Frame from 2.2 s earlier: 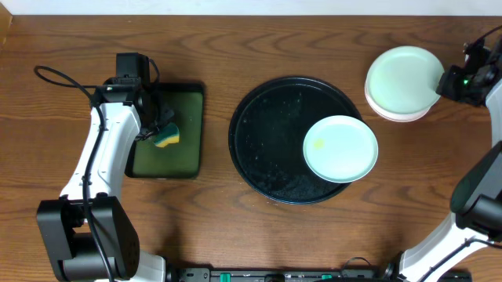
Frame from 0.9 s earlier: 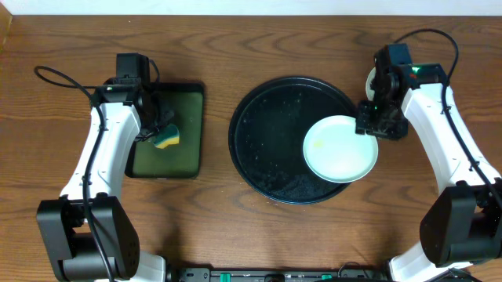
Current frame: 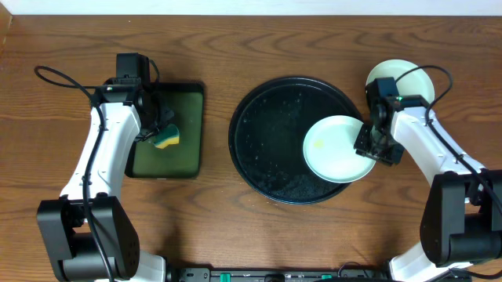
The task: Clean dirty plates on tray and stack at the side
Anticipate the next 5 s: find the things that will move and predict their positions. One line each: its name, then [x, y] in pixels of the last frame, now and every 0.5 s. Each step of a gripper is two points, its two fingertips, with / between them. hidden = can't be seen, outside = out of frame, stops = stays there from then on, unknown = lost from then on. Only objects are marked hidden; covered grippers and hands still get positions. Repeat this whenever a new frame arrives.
pale green plate: [340, 149] [338, 148] [313, 112] [288, 128] [285, 136] stops
green and yellow sponge: [162, 129] [162, 129] [162, 129] [164, 126] [169, 129] [172, 122] [210, 128] [247, 134] [272, 134] [276, 130] [277, 131]
robot's left gripper: [157, 122]/[158, 121] [157, 122]/[158, 121] [157, 122]/[158, 121] [158, 117]/[159, 116] [165, 123]/[167, 123] [162, 102]/[163, 102] [257, 111]/[258, 110] [284, 127]/[286, 127] [250, 120]/[252, 120] [273, 123]/[275, 123] [275, 125]/[277, 124]
robot's right gripper: [366, 155]/[380, 160] [371, 159]/[371, 159] [345, 114]/[345, 114] [319, 129]/[319, 129] [318, 133]/[318, 133] [318, 133]/[318, 133] [319, 131]/[319, 131] [318, 131]/[318, 131] [317, 131]/[317, 131] [312, 121]/[327, 120] [310, 111]/[325, 107]

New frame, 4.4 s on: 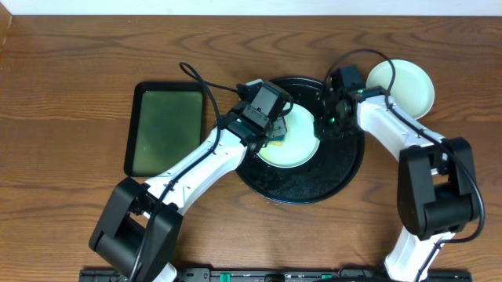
pale green plate: [285, 136] [285, 136] [285, 136] [285, 135] [284, 134] [284, 134] [283, 134] [284, 133] [286, 129] [298, 103] [314, 90]
green and yellow sponge: [276, 129] [277, 131] [278, 132] [282, 135] [287, 137] [287, 136] [287, 135] [277, 131] [224, 110] [169, 128] [173, 136]
robot's left gripper: [271, 121]/[272, 121] [275, 125]/[277, 124] [276, 125]/[277, 125] [284, 130]/[285, 129] [275, 133]/[277, 132] [258, 116]/[259, 115] [283, 134]/[285, 134] [253, 127]/[254, 126] [207, 106]/[208, 105] [163, 121]/[164, 120] [159, 132]/[170, 125]
robot's right gripper: [316, 133]/[325, 133] [309, 104]/[326, 99] [314, 127]/[320, 126] [313, 123]/[317, 123] [313, 124]/[313, 124] [313, 124]/[313, 124] [313, 124]/[313, 124] [313, 125]/[313, 125] [317, 116]/[317, 116] [327, 84]/[327, 84] [328, 71]/[328, 71]

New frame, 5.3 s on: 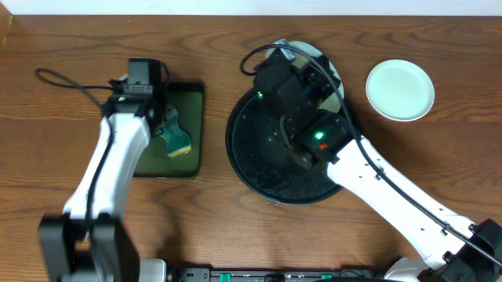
pale green plate: [307, 80] [309, 90] [310, 100] [308, 89] [308, 85] [330, 84] [390, 72] [409, 80] [401, 89] stops
robot's left gripper: [143, 120]/[162, 106] [132, 120]/[158, 102] stops
robot's right gripper: [322, 56]/[322, 56] [313, 78]/[313, 78] [343, 82]/[343, 82] [340, 80]/[340, 80] [315, 57]/[315, 57] [335, 65]/[335, 65] [457, 76]/[457, 76] [434, 78]/[448, 92] [428, 84]/[446, 104] [417, 122]/[449, 146] [412, 141]/[447, 163]

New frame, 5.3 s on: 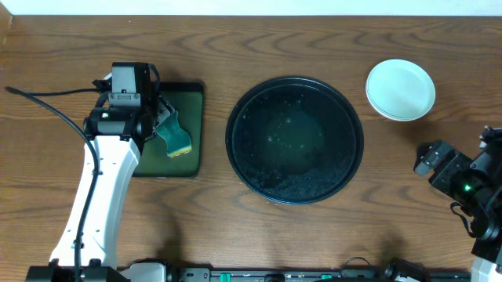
robot's left gripper: [131, 122]/[158, 102] [131, 122]/[158, 102] [131, 122]/[158, 102] [131, 122]/[158, 102] [131, 122]/[158, 102] [131, 122]/[158, 102] [131, 122]/[158, 102] [131, 122]/[158, 102] [127, 143]/[161, 120] [104, 170]/[148, 153] [111, 172]/[155, 163]
robot's right gripper: [422, 143]/[459, 167] [413, 135]/[458, 153] [394, 141]/[438, 148] [385, 155]/[428, 159] [369, 160]/[412, 159] [377, 160]/[421, 159] stops

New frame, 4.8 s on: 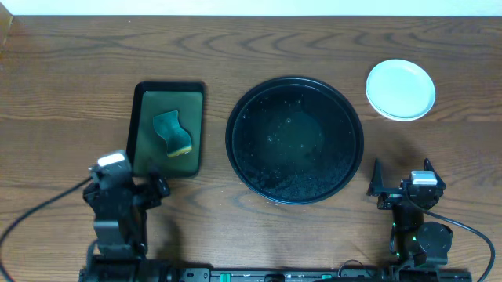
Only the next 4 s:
robot's left gripper: [105, 171]/[150, 159] [121, 166]/[165, 161] [127, 163]/[170, 160] [124, 163]/[166, 157] [129, 163]/[170, 159] stops

